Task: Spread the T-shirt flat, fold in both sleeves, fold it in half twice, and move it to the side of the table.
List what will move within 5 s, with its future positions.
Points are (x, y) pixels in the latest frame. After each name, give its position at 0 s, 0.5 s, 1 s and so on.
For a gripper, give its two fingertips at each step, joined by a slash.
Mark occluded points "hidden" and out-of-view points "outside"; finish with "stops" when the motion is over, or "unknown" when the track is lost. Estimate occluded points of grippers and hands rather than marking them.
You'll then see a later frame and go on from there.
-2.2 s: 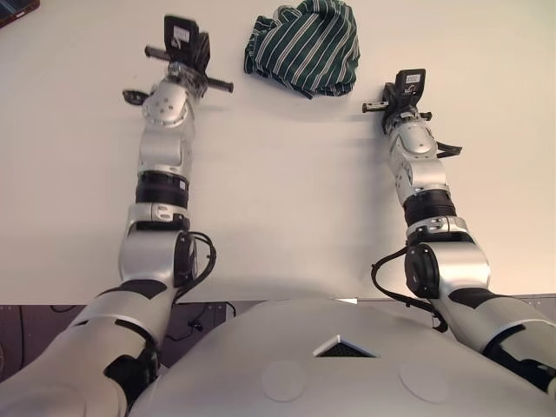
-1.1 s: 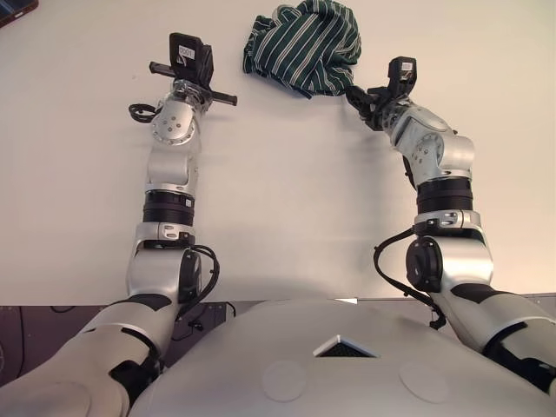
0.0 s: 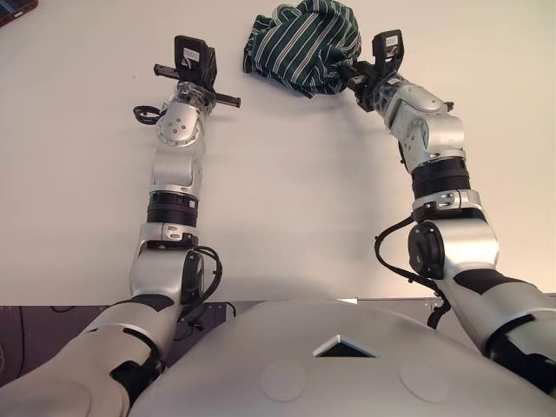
green striped T-shirt: (305, 49) (308, 40) (317, 42) (343, 74) (319, 92) (301, 129) (363, 117) (347, 124) (304, 150) stops
left gripper: (206, 50)/(213, 52) (190, 48)/(197, 50) (174, 45)/(181, 46) (162, 40)/(169, 41) (168, 43)/(175, 43) (200, 46)/(206, 47) (312, 79)/(315, 83) (285, 130)/(286, 135) (249, 199)/(250, 203) (250, 165)/(251, 169) (254, 165)/(255, 169)
right gripper: (337, 70)/(341, 64) (344, 32)/(348, 29) (369, 11)/(372, 8) (426, 43)/(429, 36) (343, 70)/(345, 63) (312, 128)/(310, 121) (369, 56)/(369, 49) (370, 70)/(371, 64) (369, 100)/(373, 88) (296, 127)/(302, 111) (291, 117)/(296, 103)

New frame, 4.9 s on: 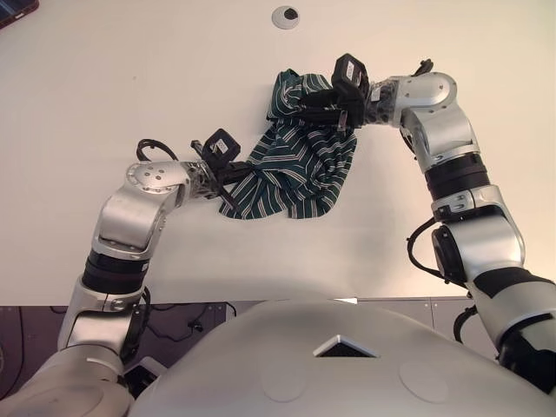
green striped T-shirt: (301, 151) (302, 146) (310, 119) (334, 102) (356, 151) (341, 172) (320, 181) (320, 182) (320, 179) (300, 125) (276, 58)
left gripper: (254, 165)/(255, 169) (252, 159)/(253, 164) (233, 112)/(235, 116) (232, 27)/(237, 30) (311, 105)/(313, 110) (301, 156)/(301, 162) (286, 99)/(287, 104) (318, 132)/(317, 138) (308, 128)/(308, 134) outside outside
right gripper: (293, 116)/(299, 102) (294, 98)/(295, 85) (332, 9)/(331, 3) outside (461, 45)/(458, 39) (442, 147)/(440, 143) (389, 122)/(388, 119) (381, 130)/(380, 125) (376, 120)/(374, 116) outside outside

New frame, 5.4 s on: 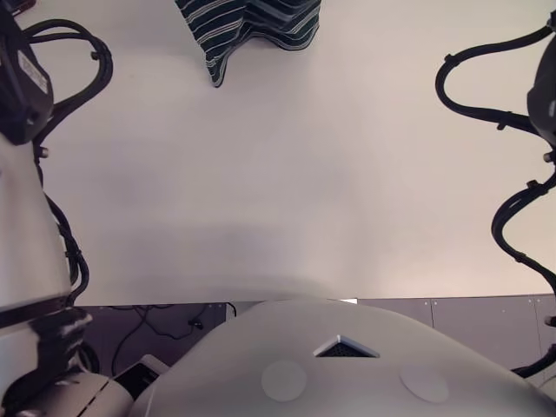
green striped T-shirt: (256, 4) (278, 22) (297, 156) (294, 159) (295, 160) (297, 161) (300, 162) (315, 153) (332, 144) (341, 142) (349, 141)
left gripper: outside outside (257, 248)/(257, 254) (241, 172)/(243, 177) (226, 123)/(229, 128) (210, 93)/(215, 97) (195, 63)/(202, 66) (195, 104)/(200, 108) (207, 152)/(210, 156) (221, 139)/(224, 143) (235, 126)/(238, 130)
right gripper: outside outside (388, 235)/(387, 231) (336, 161)/(336, 156) (317, 122)/(318, 116) (320, 106)/(322, 100) (324, 90)/(327, 85) (362, 72)/(366, 68) (397, 55)/(402, 52) (391, 40)/(397, 37) (386, 25)/(392, 22)

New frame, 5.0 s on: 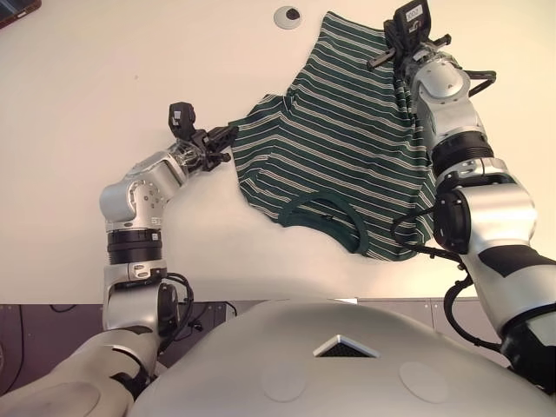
green striped T-shirt: (349, 141) (337, 142) (326, 145) (330, 144) (326, 145) (321, 147) (325, 145) (325, 145) (324, 145) (344, 141) (336, 140)
left gripper: (235, 126)/(238, 130) (217, 134)/(220, 140) (239, 151)/(242, 156) (265, 181)/(268, 185) (255, 169)/(258, 174) (245, 157)/(249, 162) (238, 150)/(243, 155) (237, 152)/(242, 156) (237, 151)/(242, 156) (236, 145)/(243, 149) (239, 143)/(246, 147)
right gripper: (386, 25)/(392, 22) (405, 19)/(411, 16) (415, 37)/(420, 34) (408, 121)/(410, 116) (414, 154)/(415, 150) (420, 188)/(420, 184) (425, 182)/(425, 177) (432, 204)/(432, 199) (413, 206)/(413, 201) (448, 162)/(448, 157) (399, 192)/(398, 185)

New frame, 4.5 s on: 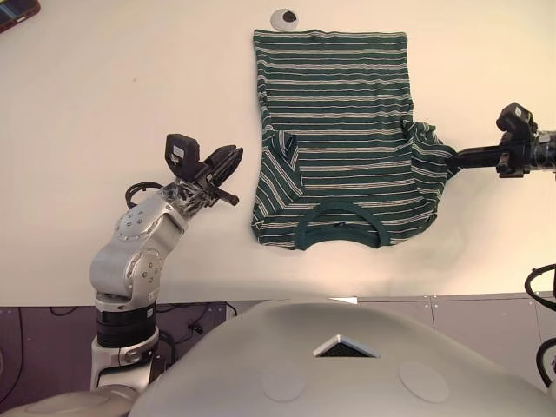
green striped T-shirt: (344, 141) (336, 140) (333, 139) (332, 139) (330, 138) (330, 138) (329, 140) (329, 141) (338, 150) (342, 131) (345, 126)
left gripper: (236, 145)/(243, 149) (239, 143)/(246, 147) (240, 142)/(247, 146) (240, 142)/(246, 146) (238, 141)/(245, 144) (245, 182)/(254, 204) (256, 182)/(261, 205) (269, 205)/(269, 211) (266, 216)/(266, 220) (270, 141)/(271, 145) (296, 158)/(297, 170)
right gripper: (448, 162)/(448, 157) (399, 192)/(398, 185) (365, 199)/(374, 167) (377, 200)/(381, 161) (398, 181)/(394, 143) (427, 198)/(419, 166) (391, 228)/(382, 202) (367, 234)/(367, 227) (388, 225)/(387, 219) (413, 135)/(413, 127) (410, 112)/(411, 105)

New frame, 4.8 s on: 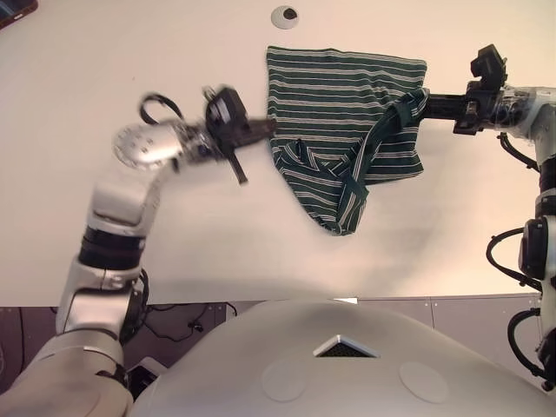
green striped T-shirt: (345, 126) (344, 127) (345, 122) (346, 107) (338, 89) (346, 88) (349, 88) (342, 100) (327, 119) (333, 125) (326, 136)
left gripper: (277, 124)/(278, 129) (325, 209)/(326, 230) (317, 180)/(318, 192) (297, 71)/(300, 79) (273, 4)/(276, 11) (260, 35)/(262, 40) (279, 77)/(280, 81) (276, 106)/(277, 111) (222, 46)/(225, 50) (266, 114)/(268, 119) (270, 149)/(270, 154)
right gripper: (415, 109)/(416, 102) (402, 117)/(403, 110) (407, 115)/(407, 108) (411, 91)/(413, 84) (416, 66)/(419, 59) (416, 71)/(418, 65) (440, 52)/(444, 45) (402, 93)/(404, 87) (315, 100)/(315, 95) (352, 117)/(352, 112) (362, 142)/(361, 133)

